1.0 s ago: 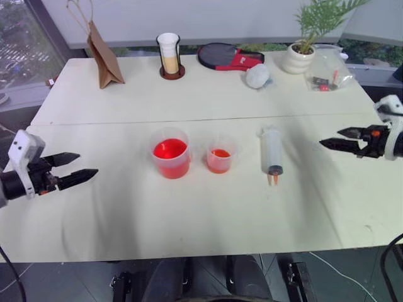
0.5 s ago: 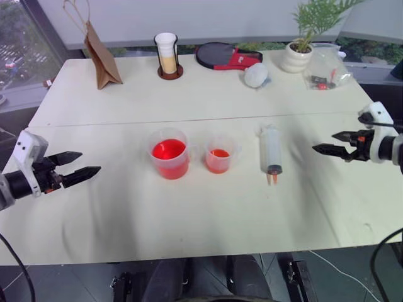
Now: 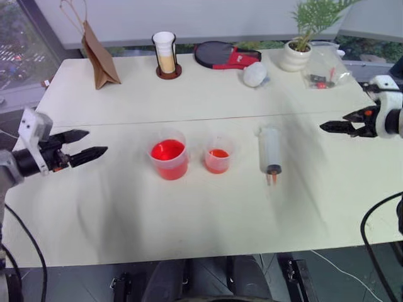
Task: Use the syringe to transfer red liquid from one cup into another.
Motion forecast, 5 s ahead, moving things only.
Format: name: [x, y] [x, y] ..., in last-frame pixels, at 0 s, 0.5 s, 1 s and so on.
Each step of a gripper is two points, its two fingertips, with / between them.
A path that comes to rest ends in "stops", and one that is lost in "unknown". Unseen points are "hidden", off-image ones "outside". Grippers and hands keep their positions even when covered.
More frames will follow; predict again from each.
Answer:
clear plastic syringe: [271, 152] [271, 152] [273, 151] [259, 20] [162, 82] [157, 100] [152, 117] [151, 122] [154, 104] [157, 86] [185, 79]
left gripper: [108, 148]/[89, 132] [152, 143]/[145, 113] [159, 150]/[153, 119] [133, 130]/[121, 104] [117, 135]/[104, 111] [127, 120]/[116, 97] [138, 106]/[127, 83] [145, 95]/[138, 80] [131, 98]/[125, 85] [118, 101]/[112, 90] [129, 101]/[122, 89]
right gripper: [319, 126]/[343, 117] [268, 138]/[286, 138] [259, 145]/[272, 130] outside [151, 89]/[165, 70] [146, 106]/[160, 88] [141, 123]/[155, 106] [141, 127]/[154, 112] [144, 112]/[159, 98] [146, 97]/[163, 83] [174, 87]/[192, 75]

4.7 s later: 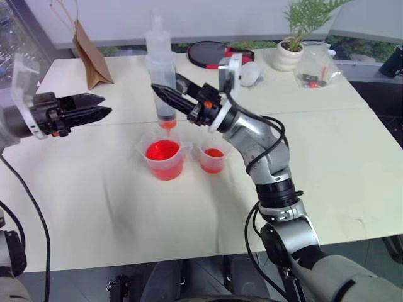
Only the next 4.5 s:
clear plastic syringe: [162, 76] [200, 82] [219, 89] [218, 95] [219, 97] [220, 104] [238, 75] [265, 57] [296, 124] [280, 158]
left gripper: [112, 109]/[105, 99] [140, 95]/[133, 83] [176, 66]/[169, 51] [210, 52]/[206, 34] [224, 56]/[221, 42] [226, 65]/[224, 56] [196, 61]/[194, 54] [170, 73]/[167, 64] [180, 152]/[180, 139] [188, 158]/[186, 145]
right gripper: [151, 86]/[169, 72] [189, 87]/[207, 77] [209, 94]/[226, 86] [207, 102]/[224, 93] [208, 104]/[225, 95] [208, 110]/[226, 99] [228, 73]/[249, 66] [255, 48]/[279, 45] [286, 116]/[301, 110] [270, 148]/[287, 152]

